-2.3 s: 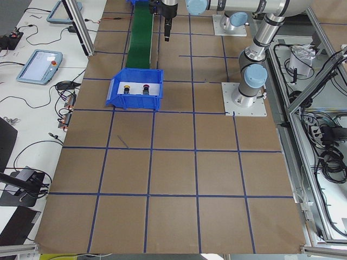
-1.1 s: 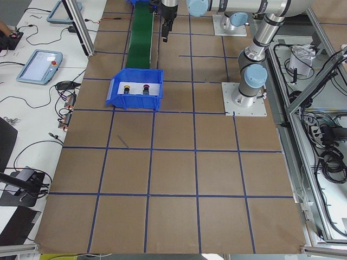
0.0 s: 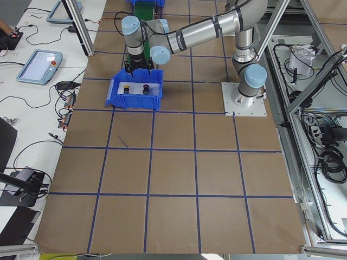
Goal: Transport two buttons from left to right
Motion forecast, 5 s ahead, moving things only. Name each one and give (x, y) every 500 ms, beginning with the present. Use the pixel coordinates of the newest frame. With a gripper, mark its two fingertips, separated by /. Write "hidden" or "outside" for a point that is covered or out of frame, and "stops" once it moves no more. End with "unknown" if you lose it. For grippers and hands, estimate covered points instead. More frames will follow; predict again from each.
red push button: (146, 89) (146, 89) (145, 90) (144, 90) (144, 90) (141, 75) (139, 61) (140, 56) stops
robot's left gripper: (134, 77)/(149, 74) (133, 86)/(147, 84) (137, 91)/(151, 90) (140, 94)/(153, 93) (140, 93)/(146, 93) (137, 85)/(143, 85) (136, 66)/(143, 66) (138, 55)/(145, 55) (138, 58)/(144, 58) (136, 59)/(142, 59) (133, 58)/(144, 58)

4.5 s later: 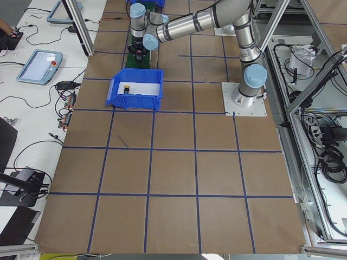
red push button: (139, 56) (140, 55) (140, 54) (140, 54) hidden hidden (141, 49) hidden hidden hidden hidden
yellow push button: (126, 90) (126, 90) (126, 90) (126, 90) (126, 90) (126, 90) (126, 90) (130, 83) (134, 74) (138, 65) (138, 63)
robot's left gripper: (136, 59)/(142, 59) (132, 57)/(144, 58) (124, 61)/(139, 61) (123, 78)/(139, 78) (124, 87)/(138, 86) (122, 90)/(137, 90) (122, 92)/(136, 91) (123, 93)/(136, 92) (127, 92)/(132, 92) (135, 69)/(141, 69) (138, 56)/(143, 56)

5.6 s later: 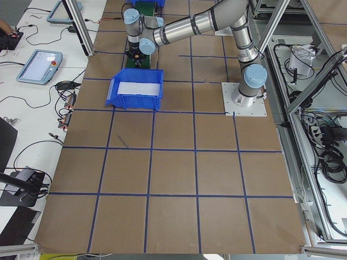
red push button: hidden hidden (142, 40) (142, 39) (142, 38) (142, 37) (142, 35) (142, 34) (142, 33) stops
yellow push button: (138, 61) (138, 60) (138, 60) (138, 59) (139, 58) (139, 56) (139, 55) (139, 53) (139, 52) (139, 51) (139, 49)
robot's left gripper: (136, 63)/(141, 63) (136, 65)/(141, 65) (138, 53)/(151, 52) (153, 39)/(167, 34) (158, 36)/(165, 27) (158, 36)/(163, 26) stops

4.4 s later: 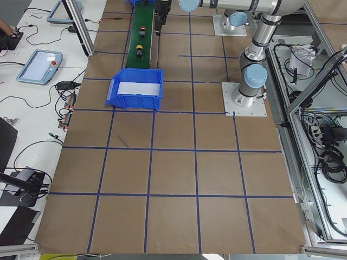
red push button: (143, 32) (143, 31) (143, 30) (143, 28) (143, 27) (143, 26) (143, 25) (143, 24) (143, 23) (144, 22) (144, 20)
yellow push button: (139, 51) (139, 49) (139, 48) (139, 47) (140, 46) (140, 44) (140, 43) (140, 42) (140, 41) stops
robot's right gripper: outside outside outside outside outside (163, 1)/outside (159, 7)/(147, 4) (154, 16)/(142, 15) (153, 22)/(141, 21) (152, 26)/(140, 25) (152, 26)/(141, 25)

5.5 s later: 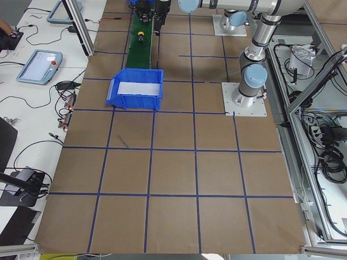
red push button: (145, 19) (139, 8) hidden hidden hidden hidden hidden hidden hidden hidden hidden
yellow push button: (141, 37) (141, 36) (141, 35) (141, 33) (141, 32) (142, 31) (142, 30) (142, 29) (142, 28) stops
robot's right gripper: (149, 25)/(144, 25) (142, 17)/(137, 16) outside outside outside outside outside outside outside (152, 1)/outside (153, 14)/(142, 13)

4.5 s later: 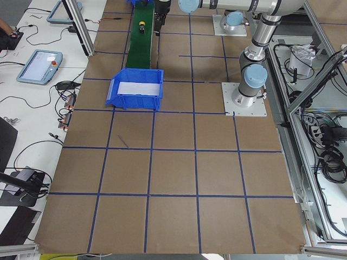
robot's right gripper: (152, 2)/outside (153, 14)/(142, 13) (152, 22)/(140, 22) (150, 25)/(139, 25) (150, 25)/(139, 25) (147, 25)/(141, 25) (143, 21)/(139, 21) (140, 2)/(135, 2) outside outside outside

